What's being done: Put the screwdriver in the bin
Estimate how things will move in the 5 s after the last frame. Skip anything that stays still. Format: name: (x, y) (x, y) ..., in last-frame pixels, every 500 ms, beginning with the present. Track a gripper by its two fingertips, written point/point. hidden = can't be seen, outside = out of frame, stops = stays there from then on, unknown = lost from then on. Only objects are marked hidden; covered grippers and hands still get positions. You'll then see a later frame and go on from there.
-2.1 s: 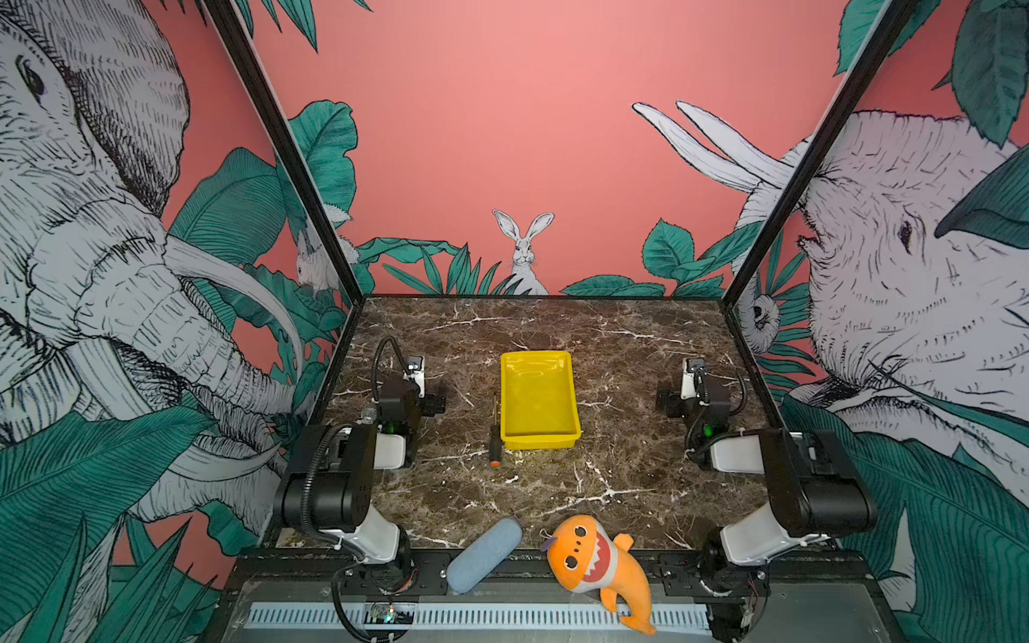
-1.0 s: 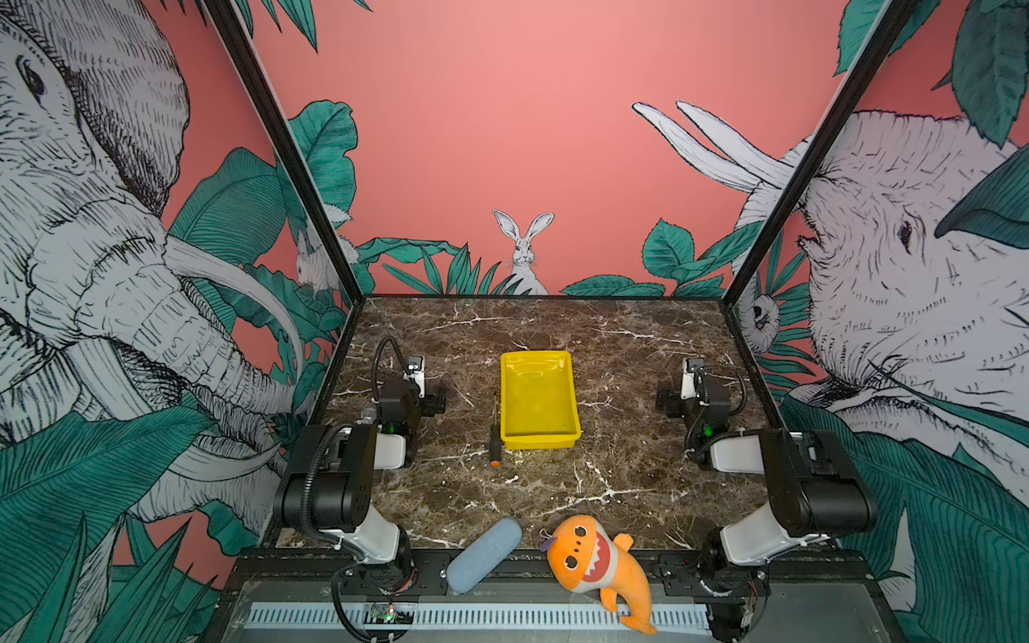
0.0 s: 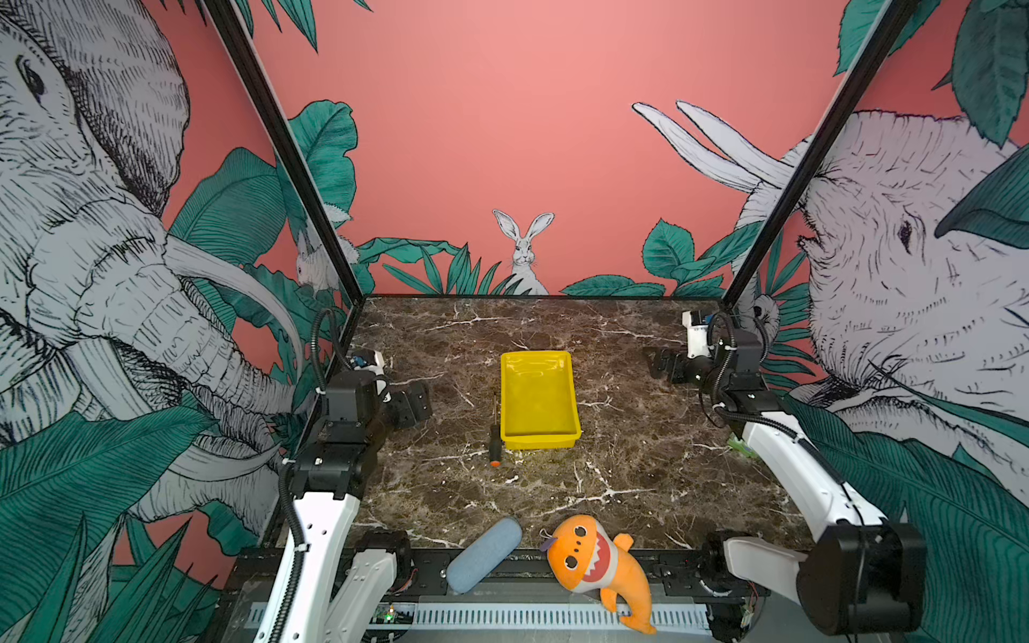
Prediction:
left gripper: (431, 416)/(424, 384) (457, 450)/(455, 420) (489, 462)/(490, 433) (508, 461)/(510, 432) (510, 462)/(512, 435) (505, 468)/(506, 444) (503, 466)/(505, 444) (502, 465)/(503, 444) (491, 459)/(491, 440) stops
right gripper: (653, 378)/(645, 349) (654, 406)/(637, 379) (656, 425)/(637, 400) (656, 440)/(637, 418) (661, 452)/(644, 430) (664, 457)/(648, 434) stops

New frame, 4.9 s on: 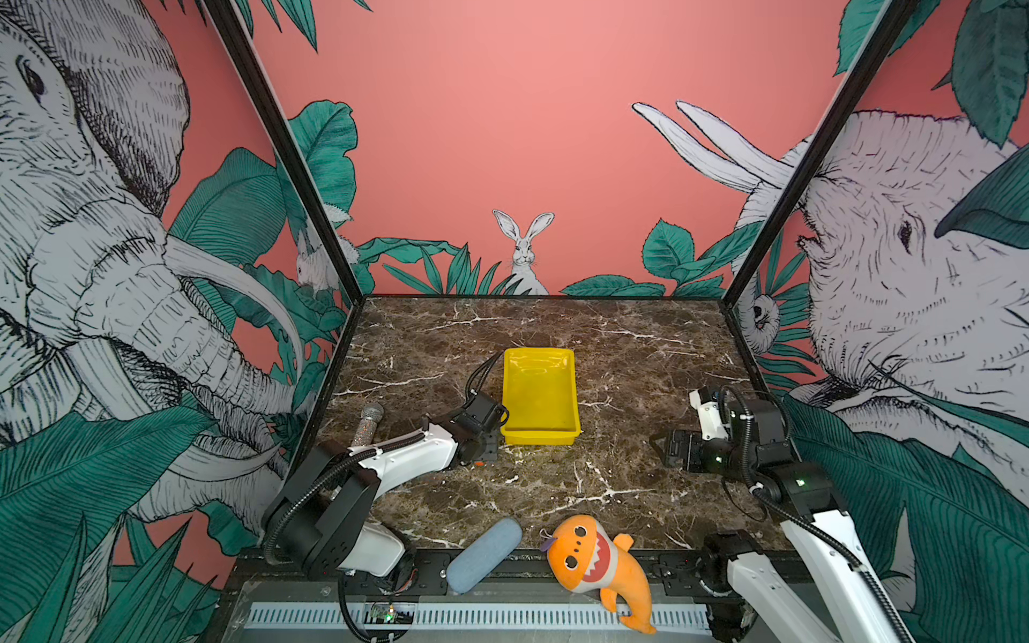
black and orange screwdriver: (487, 440) (487, 440) (489, 440) (488, 440) (486, 438) (486, 427) (504, 393) (537, 394) stops
left gripper: (495, 460)/(490, 444) (497, 459)/(488, 444) (498, 458)/(487, 444) (496, 457)/(485, 445) (491, 452)/(481, 444) (492, 440)/(481, 433) (511, 407)/(499, 401) (544, 409)/(531, 402) (545, 413)/(532, 407) stops

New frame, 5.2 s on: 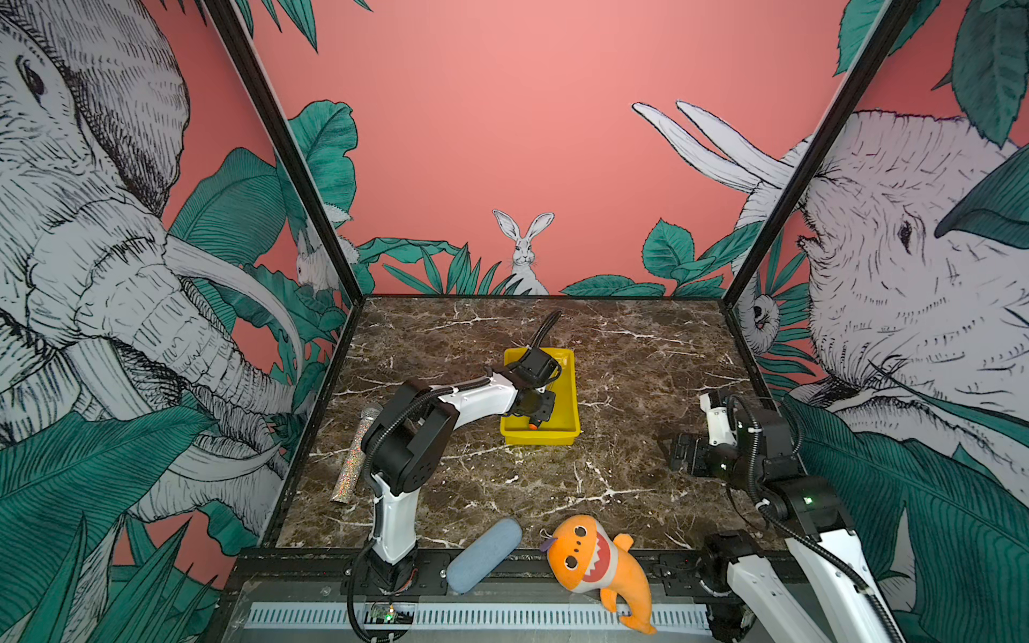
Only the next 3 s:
left gripper: (548, 420)/(535, 402) (558, 403)/(559, 378) (542, 388)/(547, 358) (482, 396)/(486, 362) (452, 402)/(454, 369) (441, 403)/(443, 372) (438, 410)/(440, 383)
right gripper: (672, 469)/(659, 440) (672, 469)/(660, 440) (674, 468)/(662, 439) (673, 450)/(665, 420) (671, 417)/(668, 389) (670, 410)/(667, 381) (663, 411)/(661, 385)

